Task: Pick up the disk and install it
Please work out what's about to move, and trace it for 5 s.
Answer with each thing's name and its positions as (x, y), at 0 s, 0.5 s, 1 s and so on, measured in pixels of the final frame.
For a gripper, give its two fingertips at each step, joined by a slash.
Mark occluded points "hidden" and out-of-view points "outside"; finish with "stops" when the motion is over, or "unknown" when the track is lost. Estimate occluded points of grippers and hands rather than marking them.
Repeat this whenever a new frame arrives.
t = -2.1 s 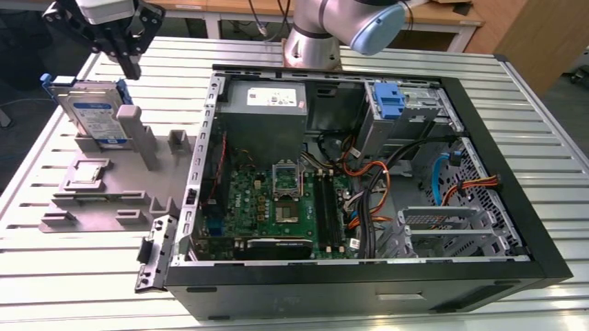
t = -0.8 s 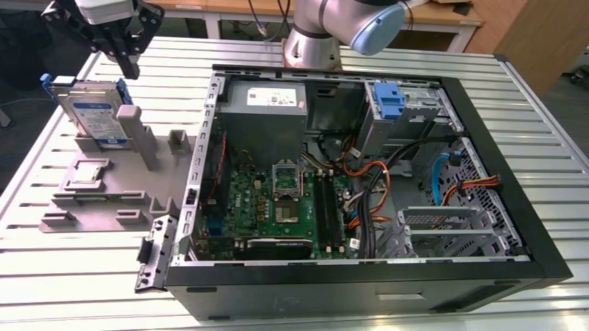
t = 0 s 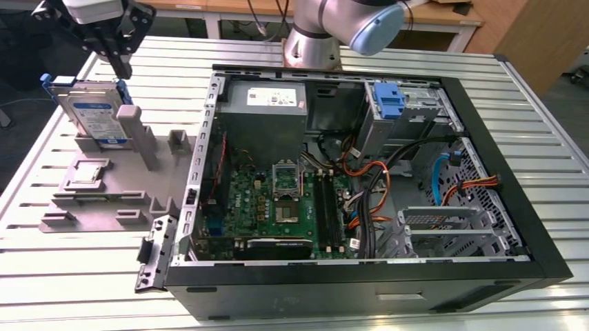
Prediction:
gripper: (128, 76)/(128, 76) (119, 75)/(119, 75) (113, 74)/(113, 74) (113, 73)/(113, 73) (101, 72)/(101, 72) (87, 70)/(87, 70) (81, 67)/(81, 67) (76, 64)/(76, 64) (64, 64)/(64, 64) (54, 64)/(54, 64) (54, 64)/(54, 64)

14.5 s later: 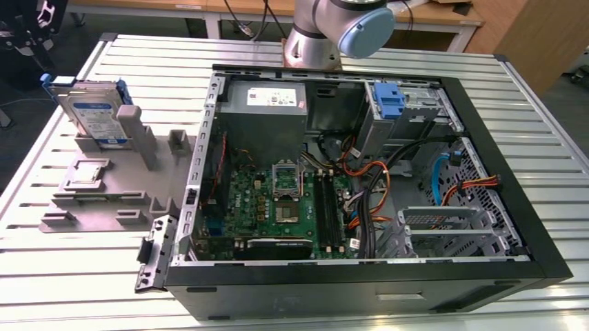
gripper: (49, 66)/(49, 66) (50, 67)/(50, 67) (54, 67)/(54, 67) (55, 68)/(55, 68) (55, 69)/(55, 69) (55, 69)/(55, 69) (54, 70)/(54, 70) (55, 70)/(55, 70) (57, 68)/(56, 69) (61, 66)/(53, 73) (64, 63)/(50, 78)

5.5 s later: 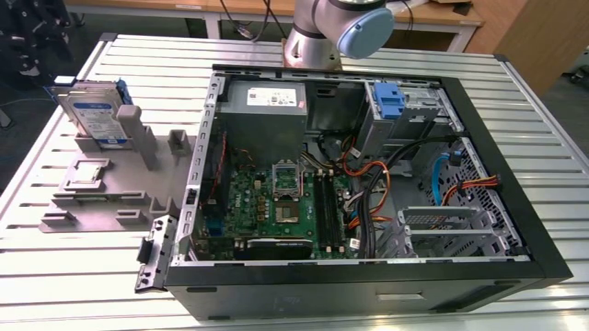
gripper: (68, 63)/(49, 85) (68, 65)/(52, 88) (69, 67)/(55, 90) (67, 67)/(53, 91) (67, 67)/(53, 91) (69, 70)/(56, 94) (70, 74)/(59, 98) (72, 78)/(61, 102) (73, 81)/(63, 105) stops

